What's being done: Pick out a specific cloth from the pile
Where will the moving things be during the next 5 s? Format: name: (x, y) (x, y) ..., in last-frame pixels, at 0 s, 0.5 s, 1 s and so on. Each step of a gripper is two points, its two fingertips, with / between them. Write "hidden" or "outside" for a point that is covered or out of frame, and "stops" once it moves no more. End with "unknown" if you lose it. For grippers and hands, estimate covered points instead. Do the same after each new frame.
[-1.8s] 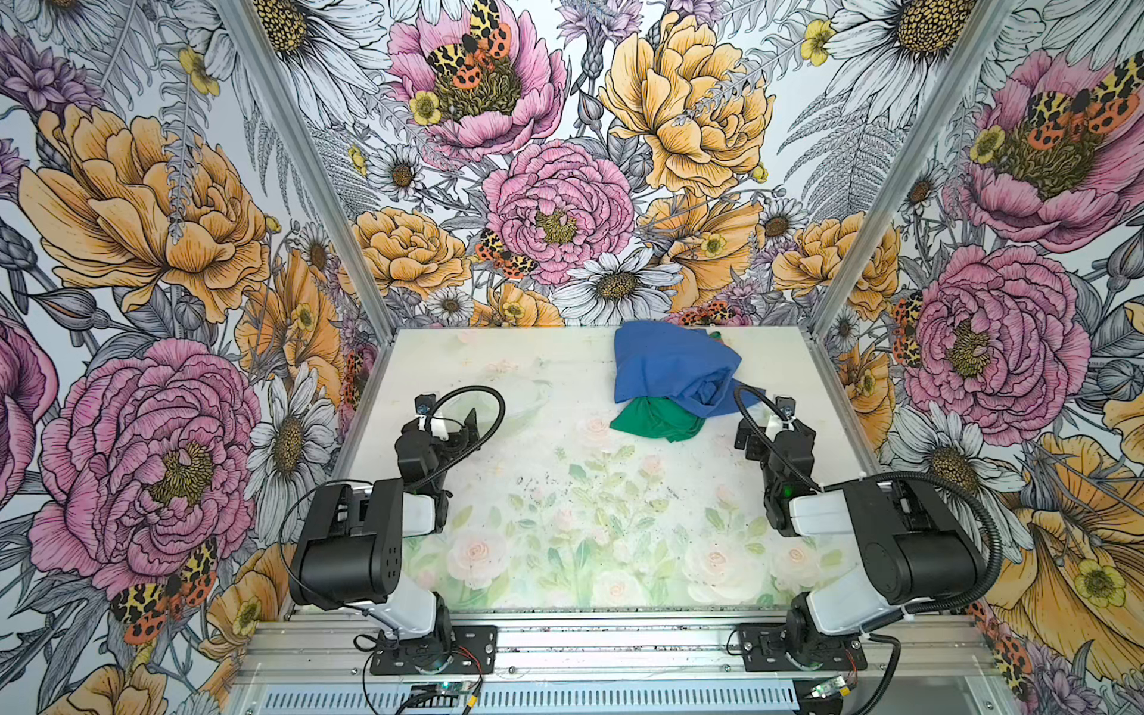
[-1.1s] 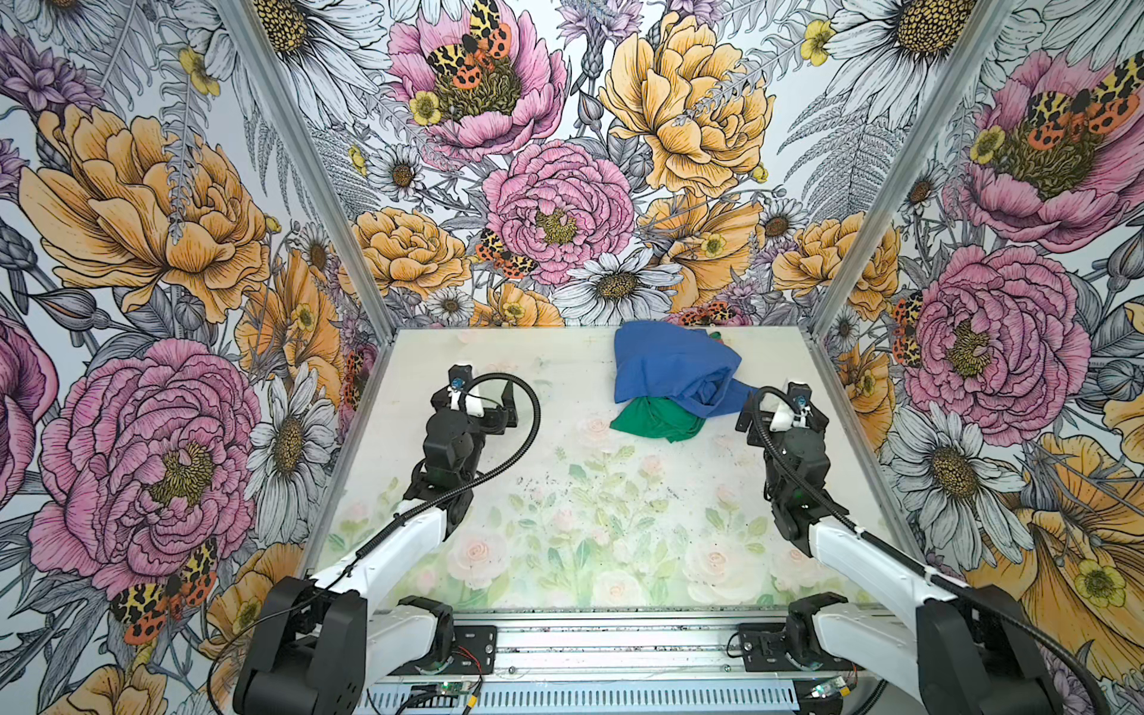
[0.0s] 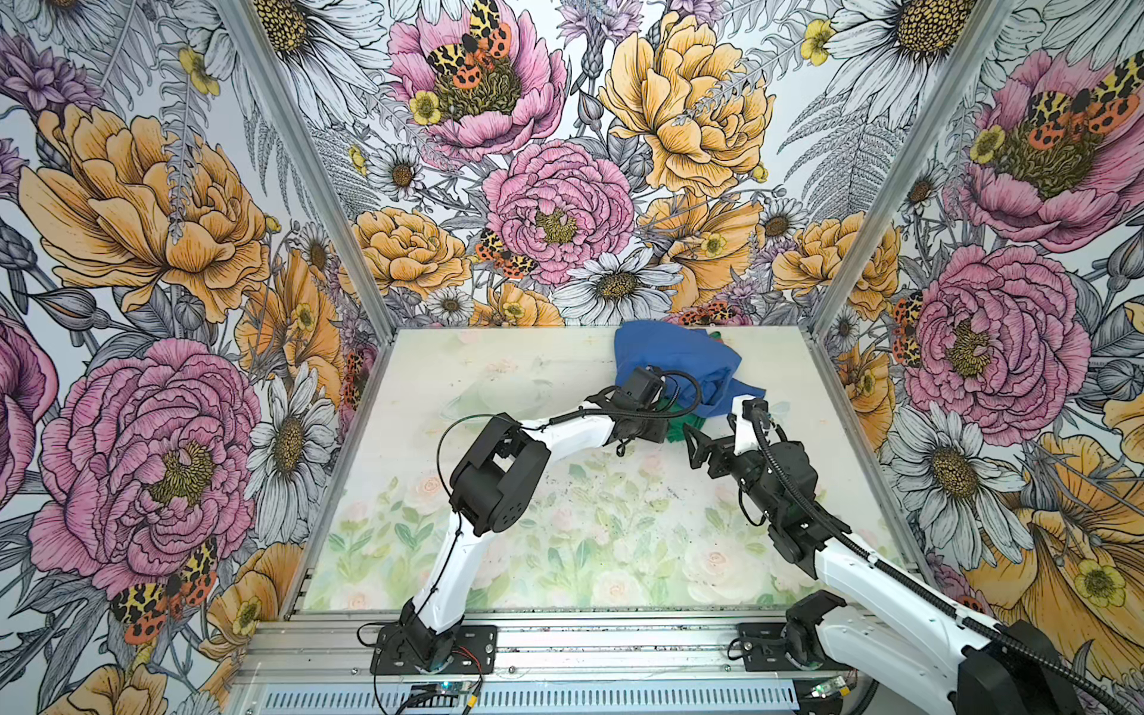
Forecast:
green cloth: (663, 418) (664, 418) (671, 410) (599, 360) (514, 304) (460, 366) (466, 401) (479, 404) (482, 405) (484, 409) (499, 413)
blue cloth: (677, 366) (677, 366) (682, 366) (672, 369) (659, 373) (656, 380) (656, 387) stops
left gripper: (674, 429)/(677, 411) (674, 426)/(676, 415) (671, 393)/(676, 387) (553, 269)/(555, 262) (418, 134)/(416, 124) (453, 237)/(456, 230) (459, 338)/(465, 332) (492, 383)/(501, 373) (529, 409)/(540, 406) (521, 416)/(531, 417) (504, 411)/(512, 407)
right gripper: (685, 427)/(693, 465) (686, 426)/(695, 465) (716, 417)/(717, 455) (715, 417)/(717, 454) (706, 420)/(711, 457) (671, 434)/(687, 471) (622, 446)/(647, 482) (601, 453)/(629, 487) stops

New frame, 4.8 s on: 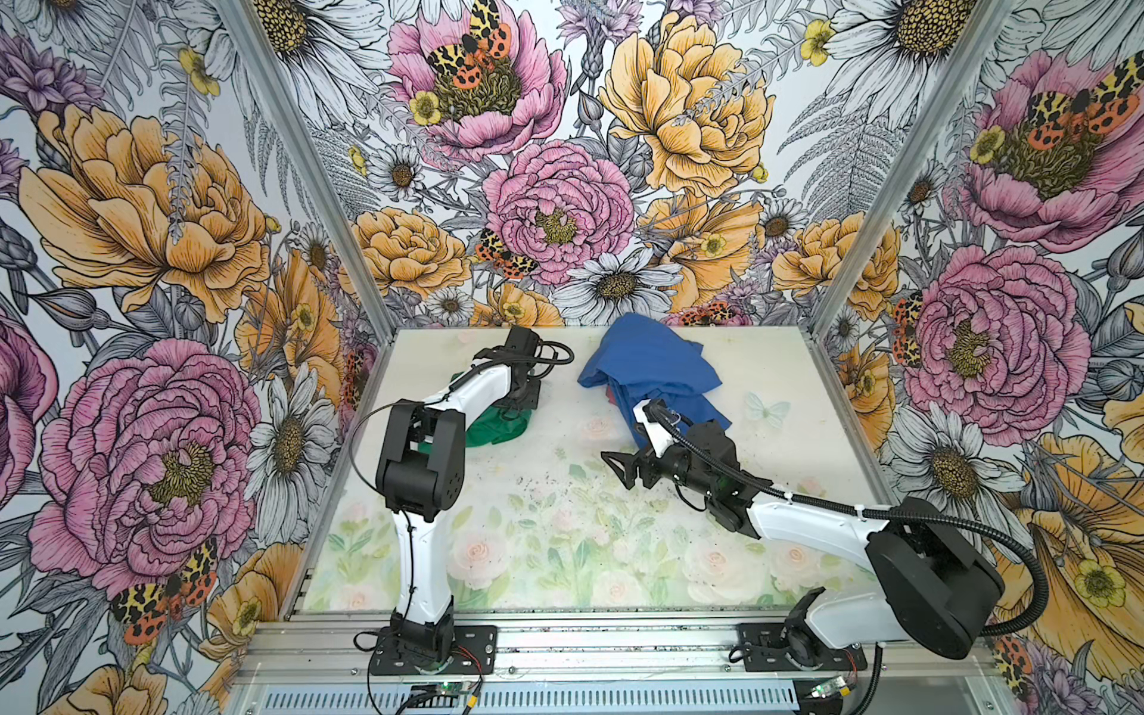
green cloth: (484, 413) (520, 413) (479, 408) (479, 408) (479, 410) (476, 409) (468, 398) (450, 378) (434, 361) (446, 377) (448, 378)
left gripper: (508, 413)/(517, 413) (499, 408)/(506, 399) (450, 409)/(458, 400) (458, 410)/(472, 397) (479, 409)/(499, 405) (472, 410)/(482, 408) (462, 397)/(471, 395) (448, 373)/(456, 370) (436, 354)/(443, 349) (441, 378)/(453, 374) (440, 378)/(461, 369)

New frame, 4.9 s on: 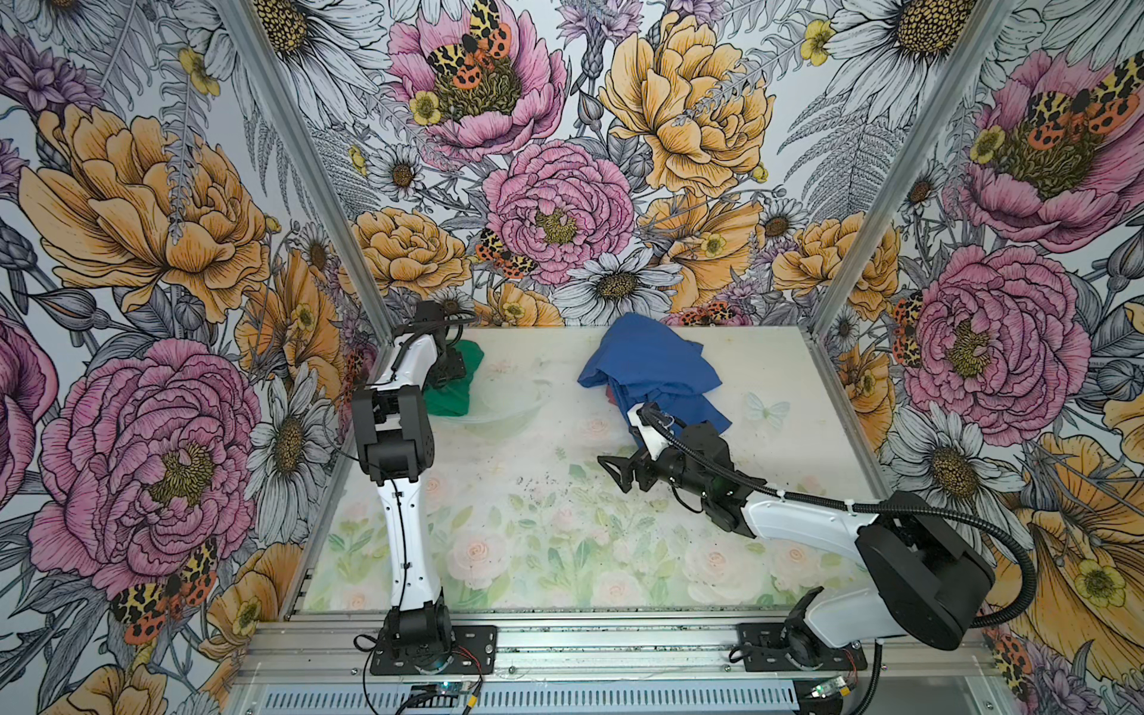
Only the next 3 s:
left gripper: (441, 383)/(461, 374) (434, 359)/(459, 352) (426, 390)/(462, 385) (418, 421)/(464, 417) (418, 423)/(466, 420) (420, 418)/(468, 416) (422, 413)/(470, 411)
right gripper: (597, 458)/(626, 492) (597, 458)/(626, 492) (674, 436)/(684, 475) (751, 415)/(743, 457) (760, 411)/(764, 442) (751, 411)/(776, 428) (742, 411)/(788, 413)

